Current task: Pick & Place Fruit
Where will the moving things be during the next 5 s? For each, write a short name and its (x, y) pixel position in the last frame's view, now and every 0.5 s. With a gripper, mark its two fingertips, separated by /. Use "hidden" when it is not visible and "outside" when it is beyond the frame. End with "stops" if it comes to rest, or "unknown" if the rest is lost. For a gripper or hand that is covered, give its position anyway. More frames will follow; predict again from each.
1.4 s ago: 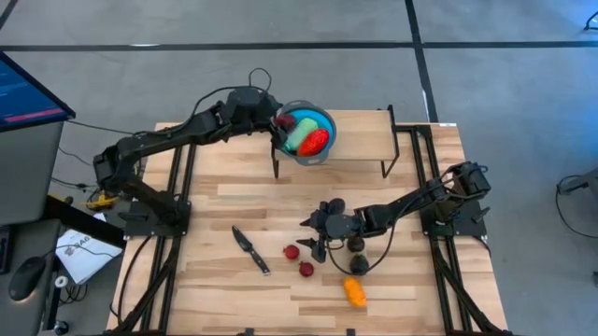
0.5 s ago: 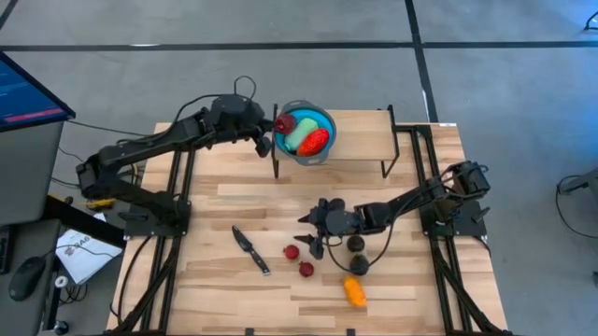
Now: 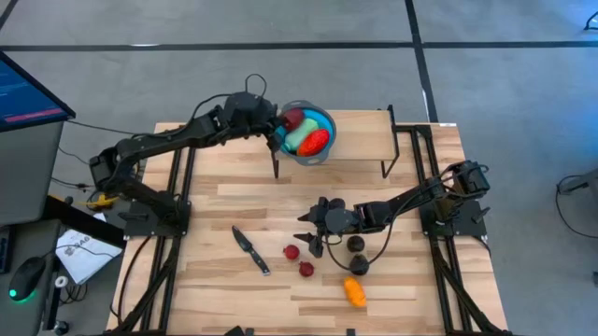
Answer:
purple round fruit: (336, 206) (336, 207) (336, 207) (330, 205) (311, 192) (312, 184) (315, 181) (316, 179) (315, 175) (311, 171) (302, 166)
robot's left gripper: (284, 120)/(284, 121) (277, 118)/(278, 119) (262, 165)/(262, 166) (262, 198)/(262, 198) (263, 197)/(263, 197) (266, 203)/(266, 203) (272, 208)/(272, 208) stops
robot's right gripper: (294, 236)/(298, 221) (294, 236)/(298, 221) (326, 238)/(330, 221) (333, 223)/(342, 210) (319, 208)/(328, 196) (312, 204)/(320, 189) (315, 208)/(327, 191) (313, 195)/(326, 183) (311, 184)/(322, 171) (306, 179)/(315, 165) (306, 183)/(313, 170)

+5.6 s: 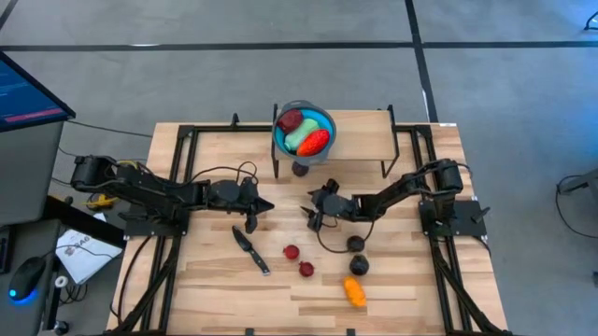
robot's right gripper: (300, 206)/(307, 193) (307, 191)/(317, 181) (298, 188)/(307, 178) (299, 189)/(307, 178) (301, 184)/(314, 171) (298, 176)/(312, 165) (298, 172)/(312, 162) (298, 169)/(313, 159) (295, 169)/(311, 158) (297, 162)/(314, 156) (301, 161)/(316, 156)

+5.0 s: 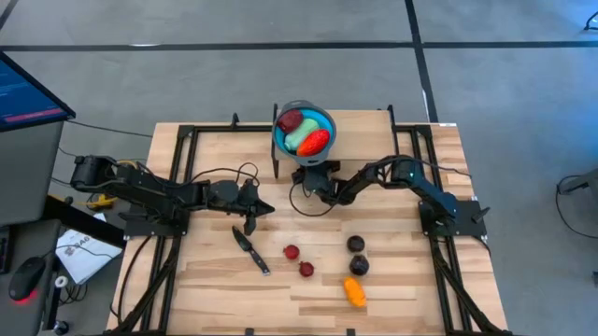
purple round fruit: (306, 162) (304, 185) (304, 243) (295, 231) (288, 228) (287, 231) (285, 235) (282, 237) (281, 230) stops
robot's left gripper: (274, 210)/(274, 210) (274, 210)/(274, 210) (277, 218)/(277, 219) (281, 238)/(277, 250) (287, 220)/(282, 247) (288, 224)/(285, 243) (287, 232)/(284, 243) (283, 233)/(281, 244) (283, 224)/(282, 231) stops
robot's right gripper: (301, 161)/(316, 156) (295, 185)/(309, 176) (299, 253)/(303, 235) (295, 238)/(289, 225) (284, 238)/(278, 225) (284, 239)/(277, 226) (282, 243)/(277, 229) (285, 254)/(282, 240) (297, 255)/(295, 234) (293, 240)/(291, 214) (280, 242)/(280, 218)

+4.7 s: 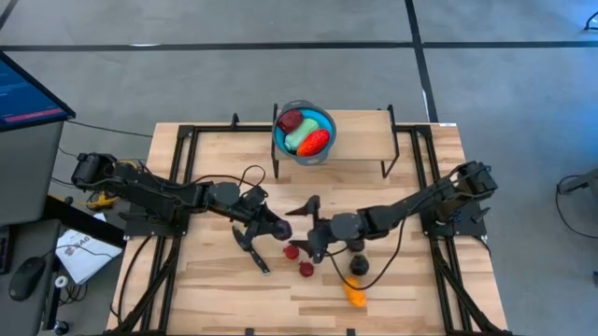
purple round fruit: (281, 230) (282, 230) (286, 239) (298, 217) (313, 140) (319, 116) stops
robot's right gripper: (289, 242)/(286, 215) (277, 240)/(277, 217) (281, 247)/(281, 228) (285, 252)/(288, 232) (303, 135)/(314, 123) (312, 115)/(324, 105) (308, 120)/(323, 108) (307, 118)/(325, 103) (301, 146)/(314, 123) (333, 228)/(342, 206) (356, 244)/(371, 235)

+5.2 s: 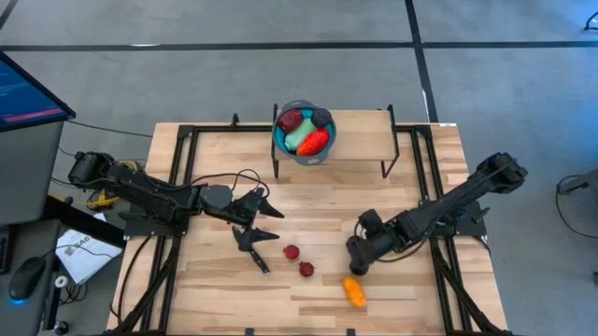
black round fruit: (355, 244) (355, 244) (349, 244) (298, 239) (285, 246) (276, 249) (275, 244) (274, 232) (273, 220) (273, 214) (273, 213)
robot's left gripper: (284, 218)/(279, 237) (284, 218)/(279, 237) (284, 218)/(280, 237) (283, 230)/(273, 251) (284, 238)/(271, 261) (286, 243)/(276, 261) (284, 245)/(275, 260) (281, 239)/(274, 255) (282, 213)/(278, 227) (281, 209)/(274, 221) (281, 209)/(275, 221)
robot's right gripper: (351, 245)/(366, 238) (346, 246)/(361, 240) (341, 249)/(352, 243) (291, 246)/(291, 236) (279, 258)/(273, 249) (273, 256)/(266, 247) (275, 259)/(269, 249) (284, 268)/(280, 256) (296, 243)/(304, 223) (288, 229)/(298, 209) (282, 222)/(288, 202)

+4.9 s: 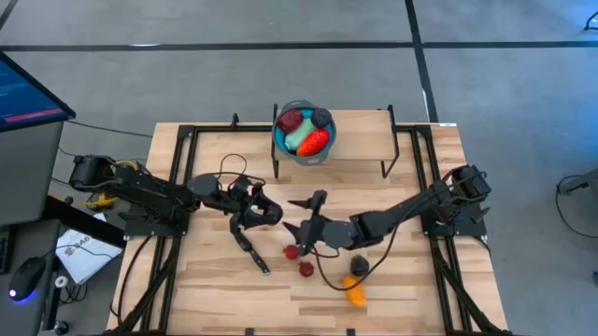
black round fruit: (273, 214) (273, 212) (274, 210) (274, 206) (274, 202) (274, 202) (274, 204) (279, 199) (292, 175) (297, 148) (294, 141)
robot's left gripper: (281, 209)/(275, 221) (281, 209)/(275, 220) (281, 204)/(277, 216) (281, 200)/(277, 211) (281, 195)/(277, 205) (281, 194)/(277, 205) (281, 196)/(276, 209) (282, 188)/(275, 208) (282, 198)/(276, 220) (281, 213)/(272, 235) (280, 217)/(271, 238)
robot's right gripper: (283, 222)/(288, 202) (279, 225)/(284, 200) (277, 222)/(282, 199) (276, 219)/(279, 198) (275, 214)/(278, 194) (273, 213)/(276, 195) (273, 214)/(275, 196) (277, 229)/(278, 212) (298, 208)/(306, 191) (292, 148)/(302, 135) (286, 147)/(296, 132)

